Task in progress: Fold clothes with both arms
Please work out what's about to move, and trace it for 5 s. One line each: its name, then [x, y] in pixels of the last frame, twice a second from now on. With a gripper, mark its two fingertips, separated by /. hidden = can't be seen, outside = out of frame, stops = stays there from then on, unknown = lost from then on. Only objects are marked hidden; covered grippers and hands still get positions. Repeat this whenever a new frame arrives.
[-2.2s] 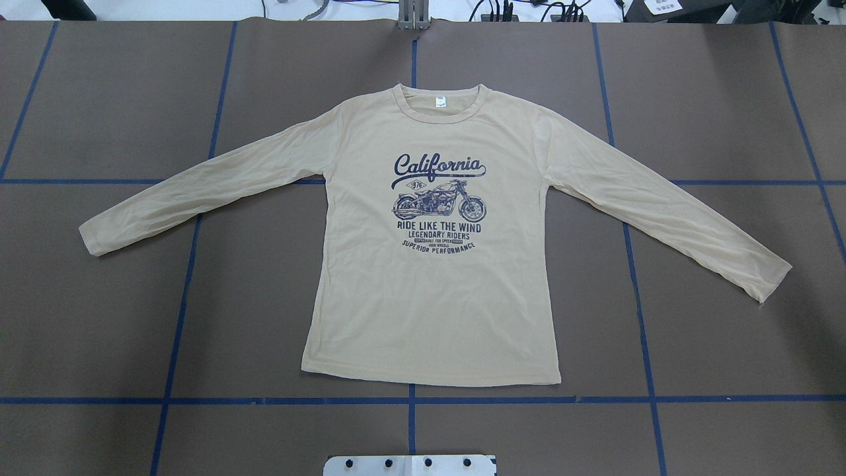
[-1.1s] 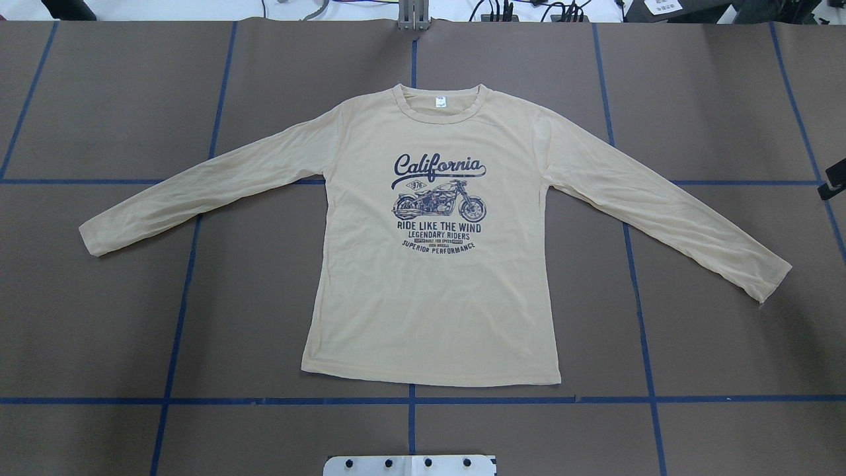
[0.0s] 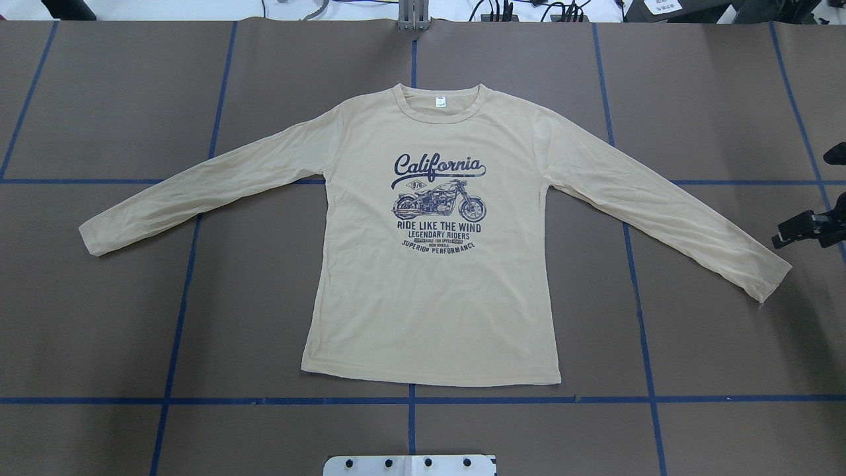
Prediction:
cream long-sleeve shirt: [435, 230] [435, 230] [435, 230] [435, 230] [434, 230] [428, 229] [422, 229] [413, 229] [404, 230] stops
robot's right gripper: [776, 244]/[820, 243] [774, 258]/[812, 256] [774, 267]/[809, 266] [780, 270]/[801, 269] [788, 269]/[788, 269] [766, 250]/[766, 250] [679, 198]/[679, 198] [552, 149]/[552, 149] [437, 102]/[437, 103] [354, 119]/[355, 119] [309, 128]/[309, 128]

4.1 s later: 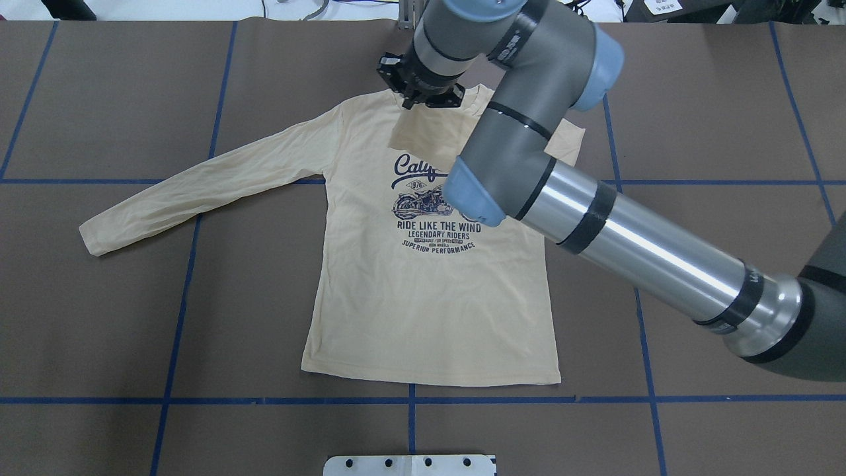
robot's left gripper: outside outside outside outside outside [36, 204]/[72, 206] [61, 218]/[95, 220] [72, 221]/[98, 222] stops
robot's right gripper: [408, 105]/[408, 105] [341, 123]/[341, 123] [297, 124]/[306, 128] [263, 105]/[307, 128] [378, 121]/[424, 151] [523, 128]/[569, 152] [583, 138]/[629, 159] [594, 145]/[640, 165] stops

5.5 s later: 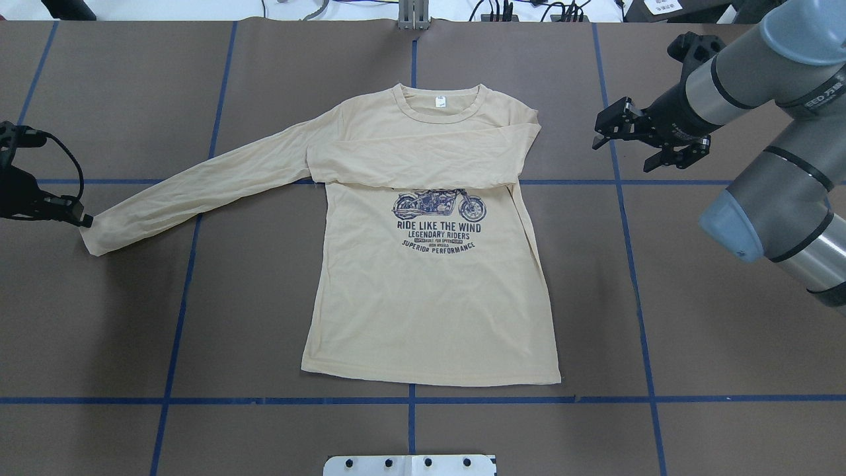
cream long-sleeve shirt: [398, 234] [406, 234] [415, 234] [425, 236] stops
robot's left gripper: [84, 223]/[93, 224] [110, 209]/[110, 209] [219, 157]/[219, 156] [379, 105]/[380, 105] [490, 114]/[490, 114] [519, 150]/[519, 150] [528, 160]/[532, 157] [514, 160]/[551, 135] [449, 166]/[486, 144] [351, 163]/[389, 150] [327, 154]/[364, 141]
robot's right gripper: [595, 146]/[642, 167] [597, 145]/[644, 166] [636, 147]/[684, 165] [678, 155]/[727, 168] [688, 159]/[737, 171] [690, 162]/[739, 174] [690, 164]/[738, 176] [649, 177]/[695, 191] [573, 227]/[615, 249] [544, 299]/[584, 327] [544, 338]/[584, 366]

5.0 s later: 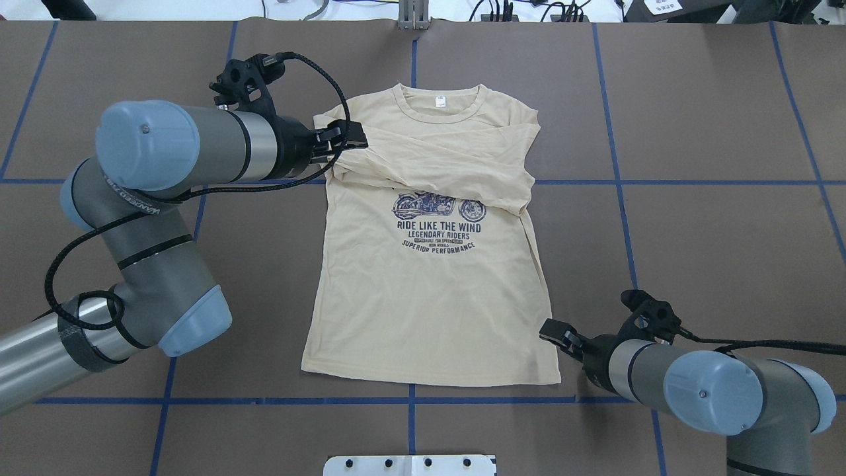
robot's left gripper: [327, 155]/[364, 141] [325, 153]/[363, 139] [317, 156]/[354, 142] [312, 157]/[349, 144] [308, 158]/[344, 144] [307, 156]/[344, 142] [306, 154]/[343, 140] [303, 171]/[340, 154] [282, 296]/[317, 280] [275, 374]/[313, 358] [297, 379]/[337, 363]
robot's right gripper: [545, 334]/[584, 363] [544, 366]/[582, 393] [542, 379]/[572, 399] [543, 380]/[569, 398] [544, 380]/[569, 397] [547, 381]/[568, 395] [552, 384]/[552, 384] [553, 377]/[553, 377] stops

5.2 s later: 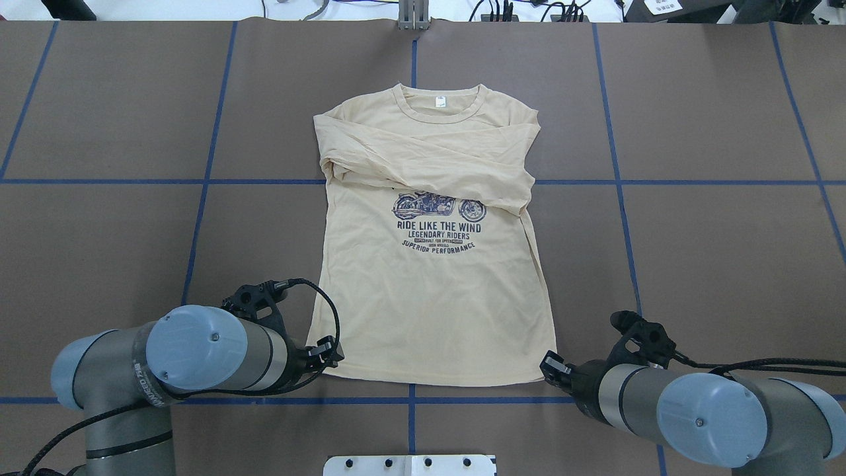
cream long-sleeve shirt: [431, 238] [431, 238] [431, 238] [431, 238] [431, 238] [431, 241] [431, 270] [432, 263] [432, 237] [433, 210] [432, 197]
robot's left gripper: [295, 377]/[334, 361] [291, 375]/[328, 360] [293, 374]/[325, 361] [293, 373]/[323, 361] [307, 368]/[312, 365] [309, 377]/[309, 377] [299, 395]/[300, 395] [294, 399]/[295, 398] [316, 272]/[317, 272] [301, 170]/[301, 170] [314, 139]/[314, 138]
robot's right gripper: [550, 376]/[550, 376] [550, 376]/[550, 376] [551, 376]/[551, 376] [551, 376]/[551, 376] [551, 375]/[551, 375] [558, 380]/[558, 380] [565, 424]/[565, 424] [578, 416]/[578, 416] [577, 301]/[577, 301] [588, 186]/[588, 186] [557, 146]/[557, 146]

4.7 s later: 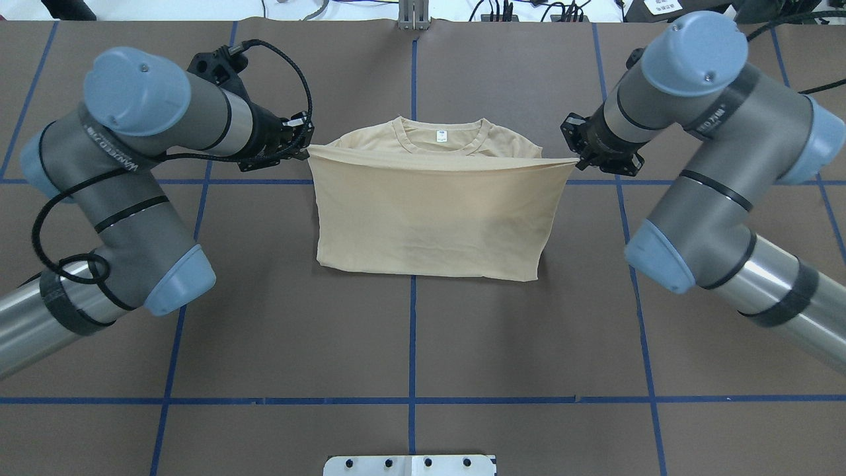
cream long-sleeve shirt: [434, 201] [432, 195] [430, 189] [430, 189] [430, 189] [430, 189] [430, 189] [430, 189] [436, 202] [456, 246] [477, 291]
robot's left gripper: [304, 154]/[305, 154] [316, 130]/[316, 130] [319, 122]/[320, 122] [315, 124]/[319, 121] [307, 119]/[327, 108] [297, 118]/[316, 107] [290, 121]/[309, 110] [287, 122]/[306, 111] [285, 123]/[304, 111] [289, 120]/[308, 109] [295, 131]/[314, 119]
robot's right gripper: [580, 165]/[580, 165] [550, 142]/[550, 142] [545, 138]/[545, 138] [539, 135]/[541, 136] [528, 118]/[549, 132] [536, 160]/[566, 193] [522, 211]/[549, 245] [519, 231]/[543, 259] [522, 243]/[533, 255] [534, 287]/[534, 288] [532, 404]/[533, 405]

